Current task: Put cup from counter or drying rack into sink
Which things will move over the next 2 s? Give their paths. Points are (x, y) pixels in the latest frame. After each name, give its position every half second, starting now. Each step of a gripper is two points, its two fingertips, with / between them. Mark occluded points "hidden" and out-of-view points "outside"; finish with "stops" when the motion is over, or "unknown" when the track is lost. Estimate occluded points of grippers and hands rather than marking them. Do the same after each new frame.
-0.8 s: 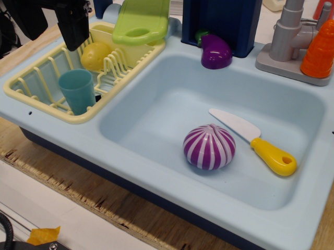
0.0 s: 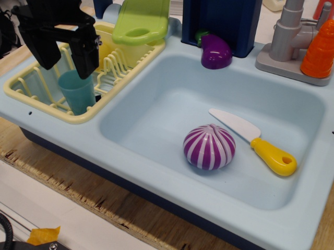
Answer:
teal plastic cup: (78, 91) (75, 91) (73, 92) (99, 55) (114, 33)
black robot gripper: (52, 66)/(86, 76) (59, 87)/(90, 95) (59, 92)/(88, 98) (82, 54)/(116, 62) (95, 32)/(133, 41)

